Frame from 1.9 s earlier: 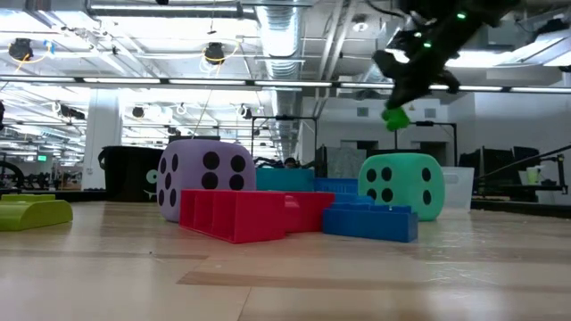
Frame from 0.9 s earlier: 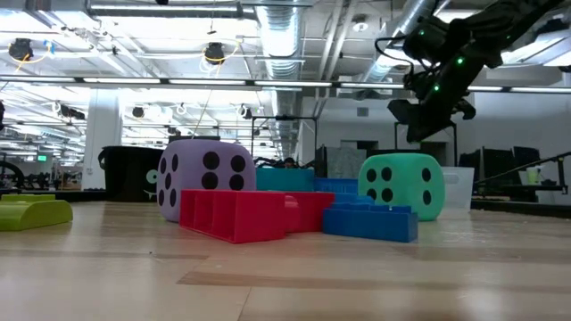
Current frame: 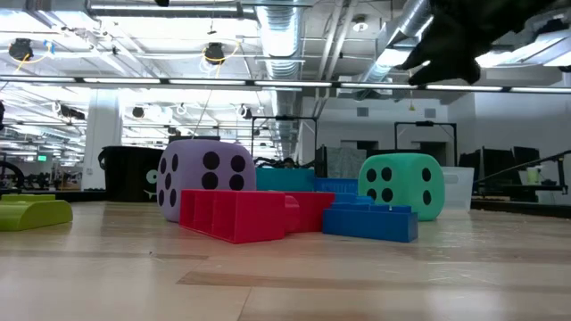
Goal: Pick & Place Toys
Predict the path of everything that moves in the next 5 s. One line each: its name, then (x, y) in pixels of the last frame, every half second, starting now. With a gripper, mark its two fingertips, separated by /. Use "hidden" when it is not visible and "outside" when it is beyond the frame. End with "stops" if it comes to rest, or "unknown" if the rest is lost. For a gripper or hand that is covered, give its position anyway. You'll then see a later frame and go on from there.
long blue block: (370, 223) (370, 223) (370, 223) (370, 223) (370, 223) (370, 223) (374, 214) (383, 190) (392, 167) (400, 114) (409, 47)
robot's right gripper: (403, 67)/(408, 82) (424, 60)/(424, 77) (418, 80)/(415, 102) (417, 137)/(414, 152) (433, 196)/(432, 207) (417, 212)/(423, 219) (387, 226)/(398, 230) (375, 233)/(387, 236) (381, 223)/(385, 228) (393, 56)/(392, 71) (409, 18)/(413, 26)

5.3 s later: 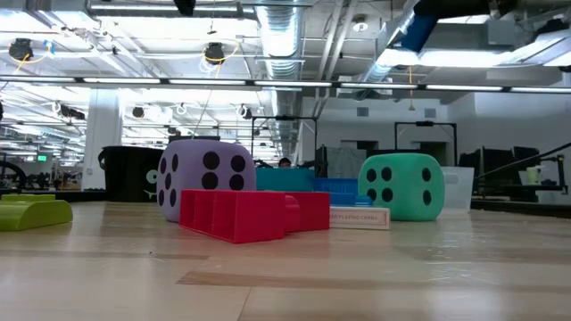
long blue block: (418, 32) (403, 57) (389, 82) (338, 106) (302, 119) hidden hidden hidden hidden hidden hidden
robot's left gripper: outside outside outside outside outside (252, 5)/(252, 5) (252, 5)/(252, 5) (252, 5)/(252, 5) (251, 0)/outside outside outside
robot's right gripper: (416, 11)/(423, 16) (409, 33)/(419, 35) (378, 71)/(388, 71) (323, 93)/(330, 96) (298, 105)/(302, 109) (280, 129)/(285, 133) (278, 128)/(283, 133) (294, 120)/(299, 121) (322, 110)/(325, 112) (327, 44)/(327, 52) (336, 39)/(335, 53)

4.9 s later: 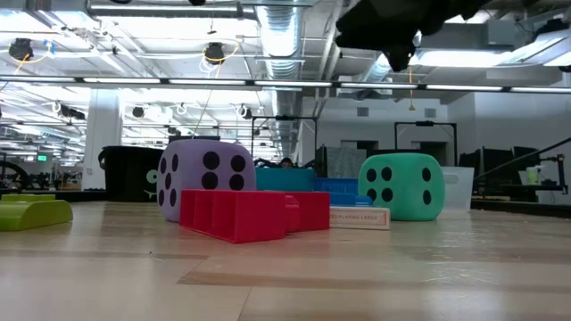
red triangular block: (298, 212) (298, 212) (298, 212) (298, 212) (298, 212) (278, 209) (238, 210) stops
long red block: (236, 215) (236, 215) (236, 215) (236, 215) (236, 215) (205, 216) (99, 220) stops
playing card box: (344, 218) (344, 218) (344, 218) (344, 218) (344, 218) (339, 218) (316, 218) stops
robot's right gripper: (338, 30)/(336, 44) (311, 76)/(310, 88) (297, 131)/(298, 137) (292, 125)/(293, 142) (290, 123)/(294, 143) (285, 193)/(292, 202) (259, 186)/(271, 200) (240, 168)/(261, 190) (231, 168)/(255, 188) (226, 166)/(253, 185) (218, 158)/(246, 180)

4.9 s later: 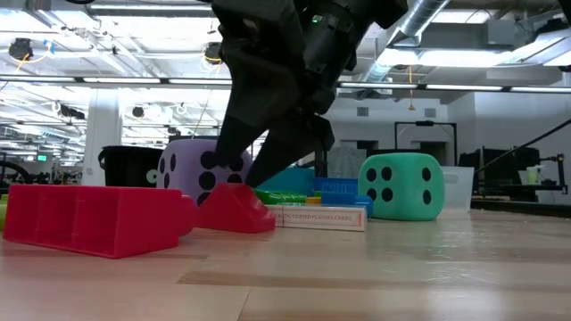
red triangular block: (235, 210) (235, 210) (235, 210) (235, 210) (243, 209) (243, 209) (230, 156) (294, 76) (356, 20) (393, 22) (332, 51)
robot's right gripper: (219, 158)/(248, 181) (217, 158)/(248, 175) (214, 177)/(247, 190) (226, 195)/(257, 204) (236, 200)/(252, 204) (237, 198)/(253, 202) (226, 143)/(241, 149) (271, 86)/(282, 93) (373, 3)/(383, 7) (388, 20)/(398, 19) (318, 35)/(324, 45)

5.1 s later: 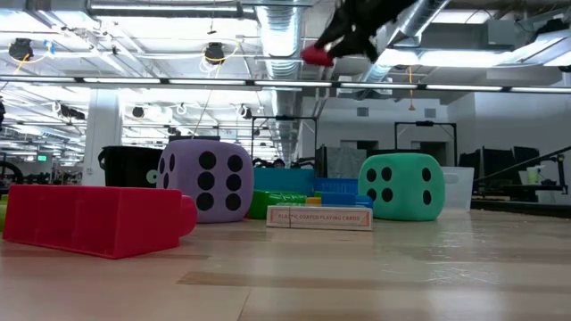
red triangular block: (317, 56) (289, 36) (309, 31) (303, 23) (302, 21) (301, 20) (299, 15) (294, 8) (293, 9) (292, 11) (290, 24)
robot's left gripper: outside outside (259, 28)/(263, 7) (257, 26)/outside (281, 25)/outside (298, 29)/outside (302, 21)/outside (306, 17)/outside (306, 13)/outside (305, 18)/outside (299, 31)/(300, 12)
robot's right gripper: (314, 47)/(320, 57) (292, 24)/(293, 38) (311, 21)/(310, 34) (306, 13)/(306, 27) (304, 10)/(304, 24) (304, 8)/(303, 23) (302, 5)/(302, 20) outside/(296, 7) outside/(294, 2) outside/(294, 3) outside

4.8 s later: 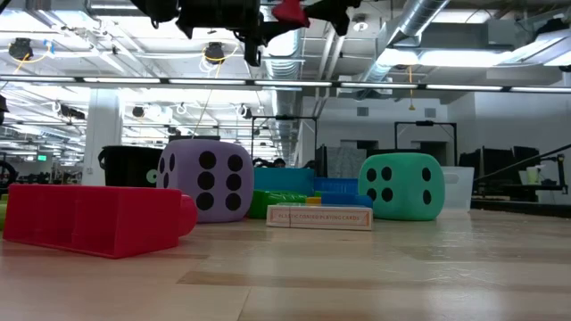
red triangular block: (291, 12) (282, 43) (261, 89) (249, 120) hidden hidden hidden hidden hidden hidden hidden
robot's left gripper: (301, 26)/(303, 4) (292, 43)/(294, 24) (261, 106)/(268, 97) (254, 122)/(260, 117) (245, 140)/(251, 135) (257, 105)/(257, 87) (176, 76)/(185, 18) (172, 53)/outside (184, 108)/(195, 71) (193, 104)/(186, 69) (221, 87)/(222, 50)
robot's right gripper: outside/(299, 8) outside outside outside outside/(316, 0) outside/(323, 9) outside/(339, 19) outside outside outside/(312, 24) (315, 74)/(319, 91)

